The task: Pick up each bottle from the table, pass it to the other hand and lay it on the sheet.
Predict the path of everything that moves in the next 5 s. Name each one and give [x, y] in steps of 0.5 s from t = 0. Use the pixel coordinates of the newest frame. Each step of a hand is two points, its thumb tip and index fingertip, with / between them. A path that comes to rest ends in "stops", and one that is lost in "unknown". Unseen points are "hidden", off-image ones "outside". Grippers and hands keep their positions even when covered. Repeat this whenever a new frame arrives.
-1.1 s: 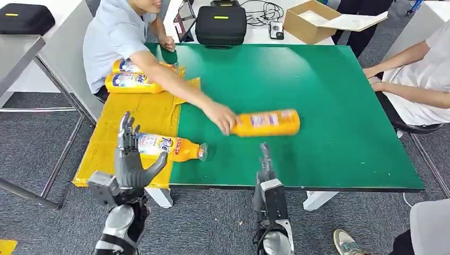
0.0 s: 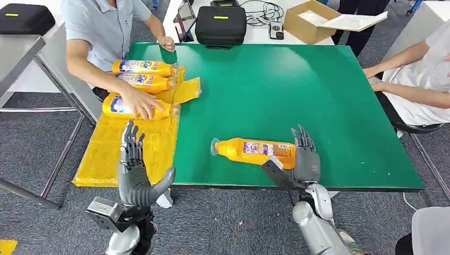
orange Tide bottle: [256, 151] [255, 151] [252, 149] [253, 146] [253, 144] [247, 140] [249, 133] [215, 153] [201, 160] [196, 164] [193, 167]
orange Tide bottle: [139, 108] [136, 99] [132, 97] stops
left robot hand: [172, 168]/[131, 121] [179, 168]/[139, 120] [181, 169]/[142, 119] [184, 168]/[147, 117] [182, 167]/[144, 117] [169, 165]/[128, 126] [171, 169]/[139, 134] [184, 172]/[156, 134] [188, 172]/[161, 142] [198, 180]/[178, 139] [208, 186]/[191, 138]
right robot hand: [280, 168]/[293, 129] [271, 167]/[278, 132] [265, 164]/[273, 135] [265, 158]/[273, 137] [265, 159]/[274, 137] [259, 163]/[270, 141] [258, 164]/[272, 138] [229, 184]/[241, 153] [215, 192]/[224, 159] [208, 195]/[216, 162] [208, 197]/[213, 163]
left hand of person in blue shirt: [164, 109]/[152, 118] [153, 97]/[145, 108] [140, 101]/[136, 112] [105, 125]/[101, 130] stops

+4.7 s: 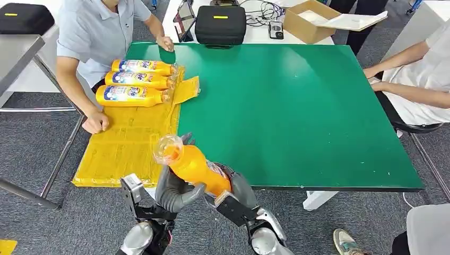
orange Tide bottle: [194, 167] [192, 166] [186, 160] [179, 154] [158, 144] [147, 132] [153, 137] [155, 140] [157, 142] [166, 142] [172, 142]
white cup: hidden hidden hidden hidden hidden [391, 117] [375, 113] [389, 108] [424, 97] hidden hidden
left robot hand: [203, 186]/[188, 135] [212, 186]/[193, 140] [203, 175]/[179, 143] [193, 164]/[166, 145] [174, 149]/[141, 142] [162, 145]/[133, 123] [167, 143]/[153, 123] [167, 147]/[160, 125] [169, 149]/[165, 126] [183, 150]/[190, 127] [191, 150]/[205, 127]
right robot hand: [207, 197]/[213, 163] [209, 198]/[212, 163] [206, 200]/[209, 162] [204, 202]/[205, 160] [203, 201]/[209, 159] [219, 188]/[224, 150] [217, 189]/[217, 153] [210, 192]/[207, 157] [208, 192]/[206, 158] [205, 199]/[200, 158] [204, 203]/[196, 158]
left hand of person in blue shirt: [108, 124]/[103, 130] [108, 124]/[103, 130] [105, 124]/[100, 130] [103, 125]/[97, 130] [99, 125]/[94, 131] stops
left hand of person in white shirt: [366, 75]/[361, 73] [366, 75]/[361, 73] [367, 75]/[361, 73] [367, 75]/[361, 73] [368, 75]/[362, 73] [371, 77]/[365, 75] [372, 78]/[366, 77] [373, 80]/[366, 80] [390, 99]/[384, 101] [421, 108]/[415, 113] [439, 114]/[434, 120]
human hand with red bracelet: outside outside outside outside [443, 141]/[429, 151] [387, 87]/[361, 94] [373, 85]/[347, 92] [383, 83]/[357, 89] [415, 67]/[392, 80] [433, 55]/[417, 64] [444, 48]/[432, 54]

